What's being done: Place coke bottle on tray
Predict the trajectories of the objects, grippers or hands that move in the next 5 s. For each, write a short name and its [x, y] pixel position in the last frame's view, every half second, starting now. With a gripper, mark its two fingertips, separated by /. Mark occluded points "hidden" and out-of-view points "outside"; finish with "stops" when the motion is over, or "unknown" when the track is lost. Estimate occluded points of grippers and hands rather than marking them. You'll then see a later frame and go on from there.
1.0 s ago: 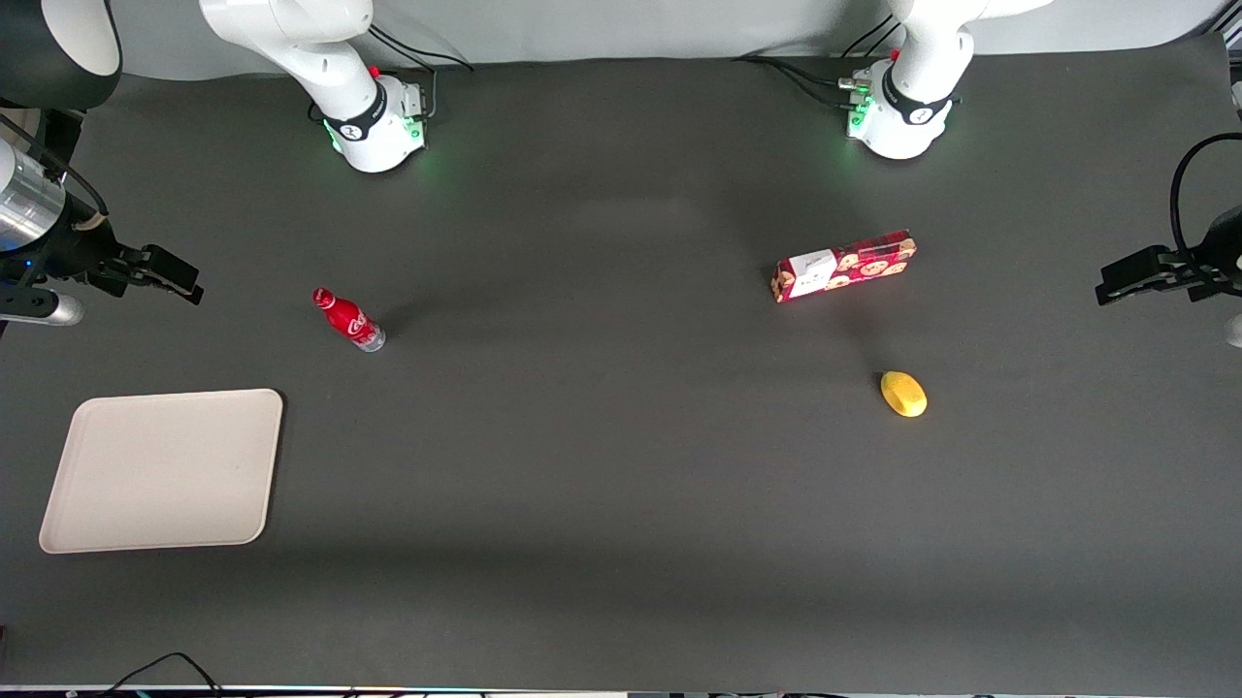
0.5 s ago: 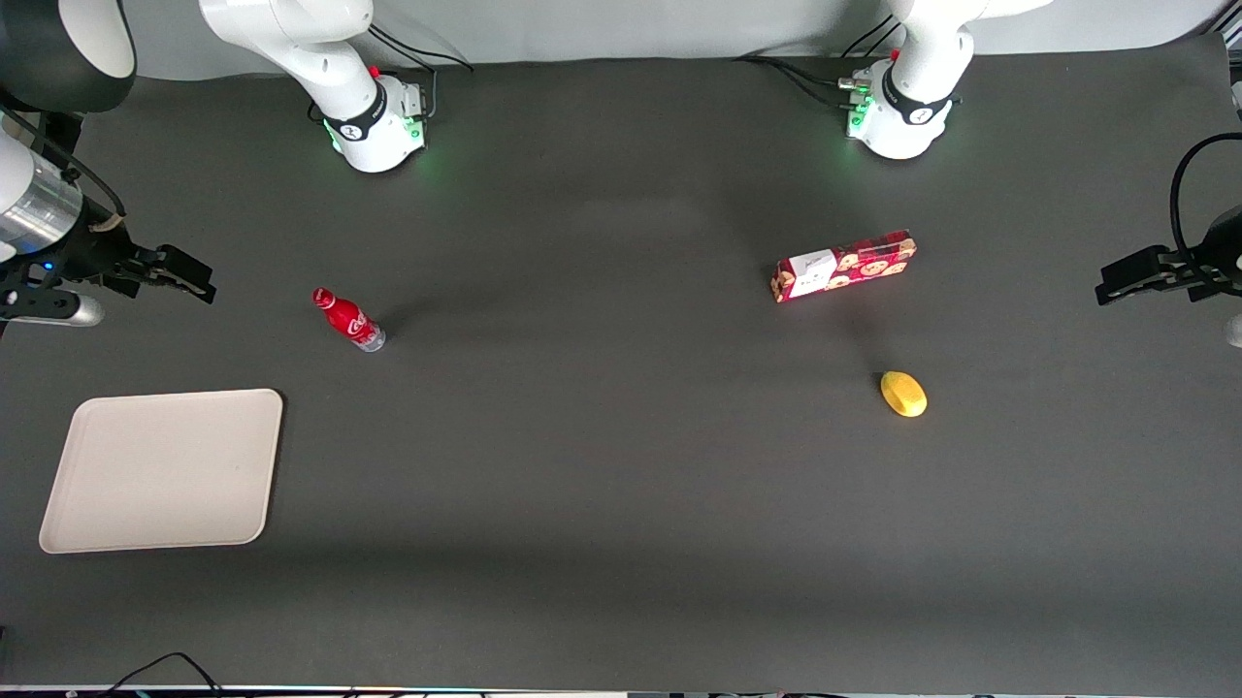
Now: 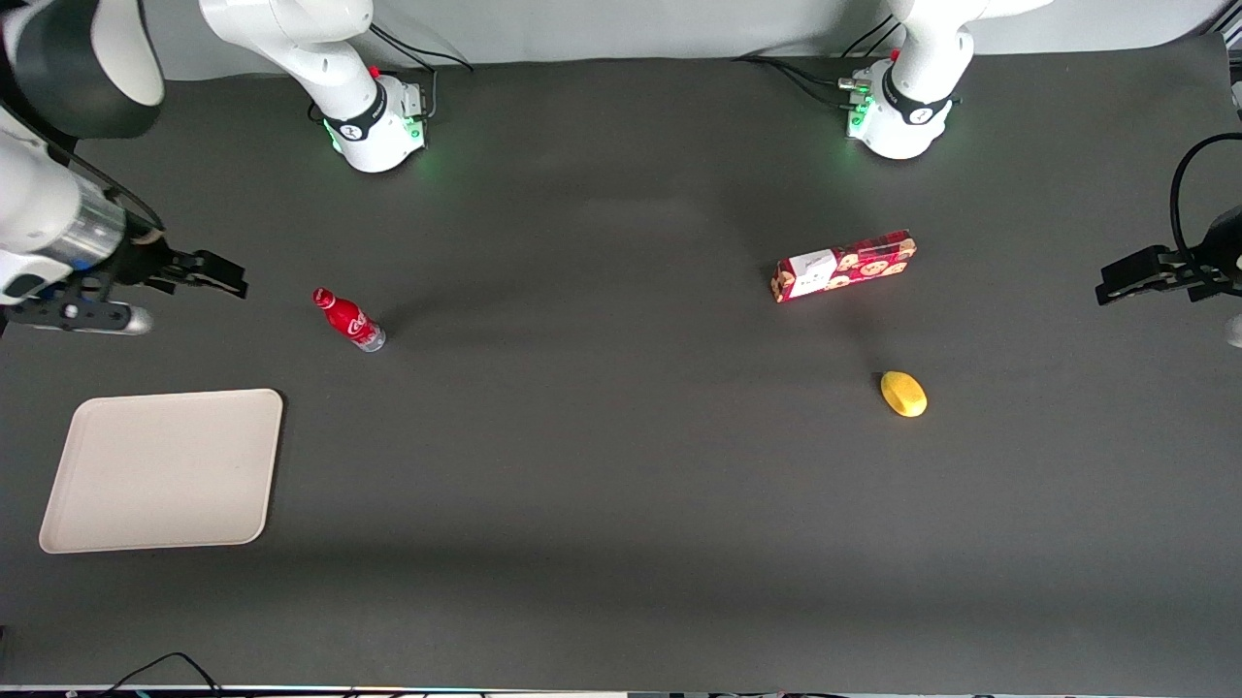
red coke bottle: [351, 322] [351, 322] [351, 322] [351, 322] [351, 322] [348, 322] [334, 324] [220, 324] [76, 351] [13, 412] [35, 449]
left gripper: [245, 293]/[243, 273] [323, 298]/[325, 283] [345, 296]/[347, 280] [353, 298]/[356, 282] [353, 300]/[357, 283] [344, 302]/[348, 283] [327, 302]/[331, 283] [203, 296]/[203, 277] outside outside outside

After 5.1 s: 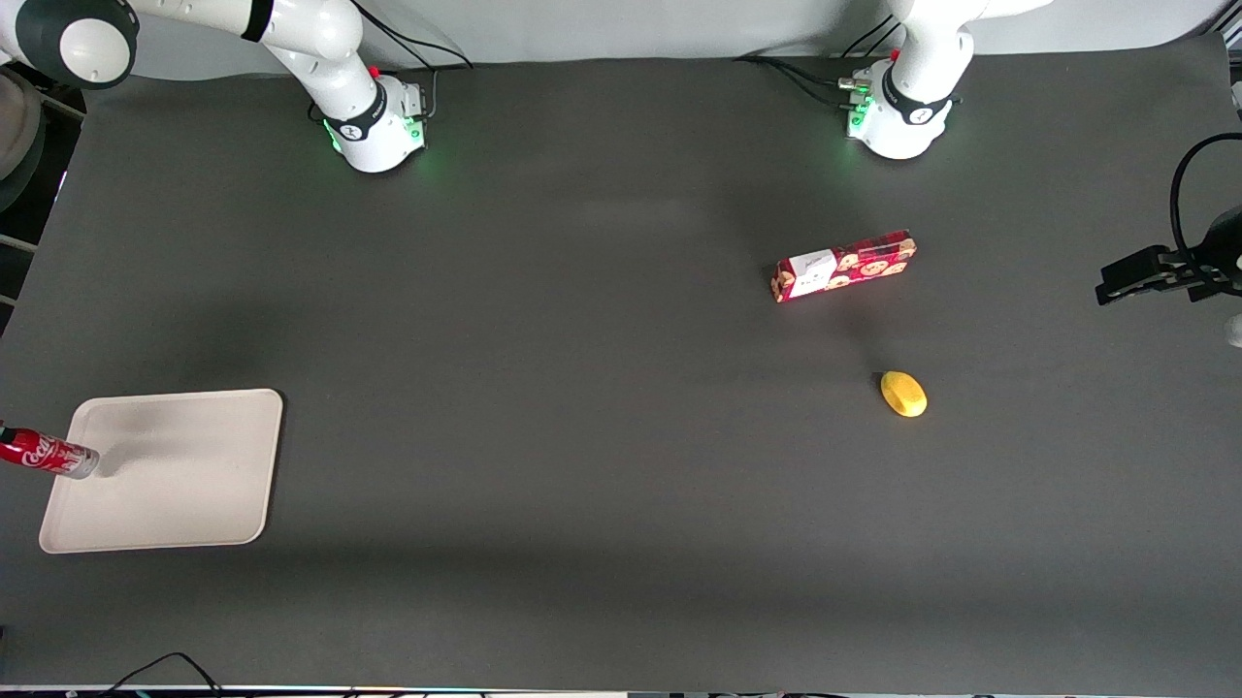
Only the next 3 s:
left gripper: outside outside [23, 448]/[21, 430] outside outside outside [229, 314]/[223, 291]

